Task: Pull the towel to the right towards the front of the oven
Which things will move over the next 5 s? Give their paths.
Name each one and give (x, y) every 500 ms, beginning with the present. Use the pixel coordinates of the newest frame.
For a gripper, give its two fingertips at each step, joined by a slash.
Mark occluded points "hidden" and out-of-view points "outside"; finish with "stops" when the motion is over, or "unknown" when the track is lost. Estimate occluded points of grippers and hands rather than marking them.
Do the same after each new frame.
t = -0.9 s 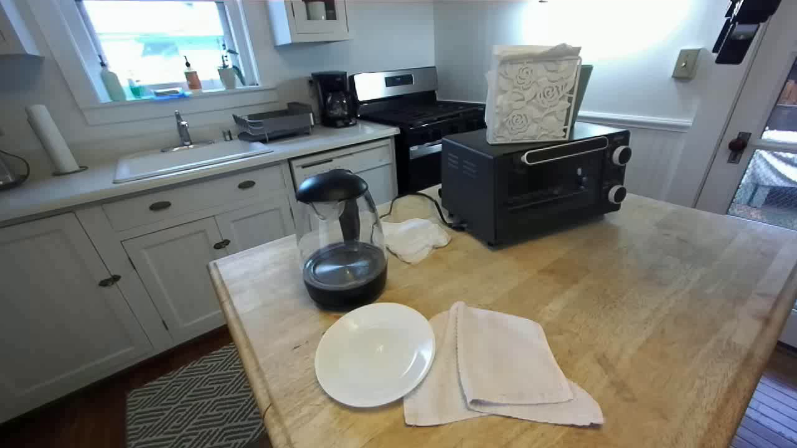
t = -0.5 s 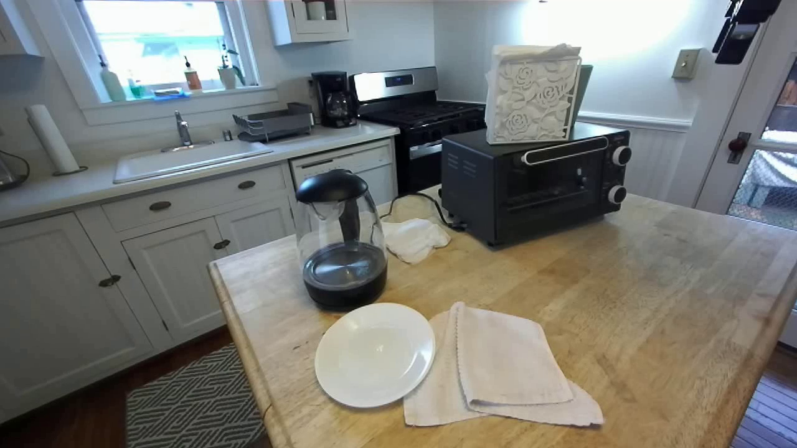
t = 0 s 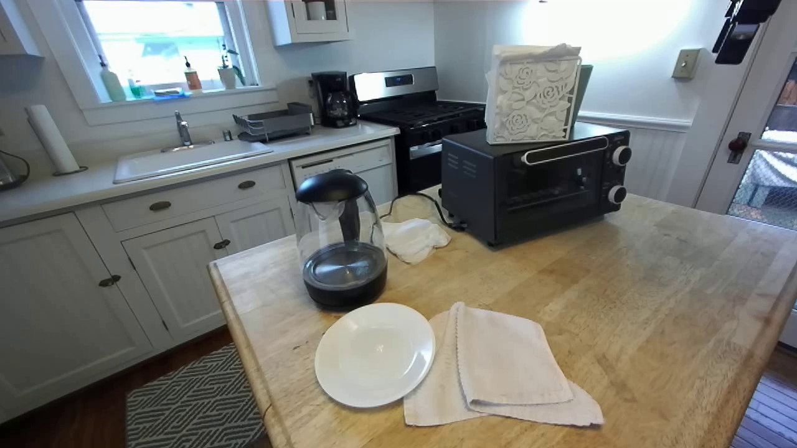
gripper: (723, 52)/(726, 63) (723, 52)/(726, 63) (723, 52)/(726, 63) (723, 52)/(726, 63) (708, 65)/(714, 72) (650, 168)/(657, 168) (577, 239)/(564, 250) (571, 247)/(557, 260) (568, 282)/(551, 300) (569, 323)/(551, 346) (547, 309)/(527, 327)

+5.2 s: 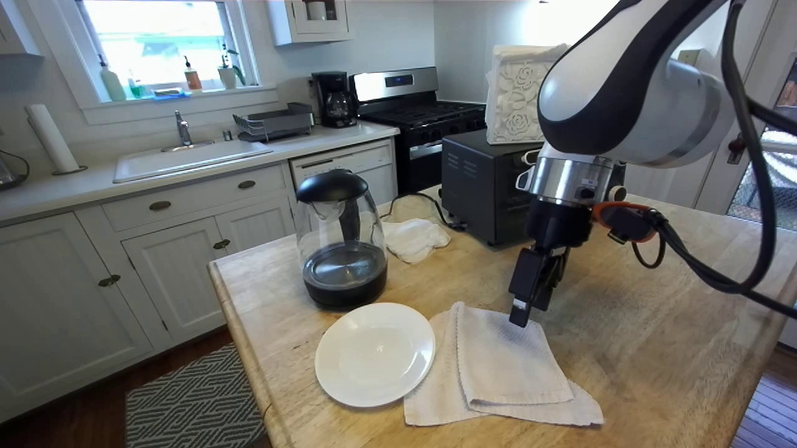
folded white towel: (497, 370) (497, 370) (497, 370) (501, 363) (527, 325) (552, 288) (564, 278) (576, 269) (587, 260) stops
gripper: (540, 308)/(520, 324) (529, 323)/(513, 334) (522, 338)/(516, 342) (526, 325)/(525, 325) (546, 271)/(545, 271) (575, 259)/(574, 259) (600, 250)/(598, 250) (613, 243)/(611, 242) (612, 242)/(608, 240) (627, 222)/(607, 216) (670, 199)/(651, 199)

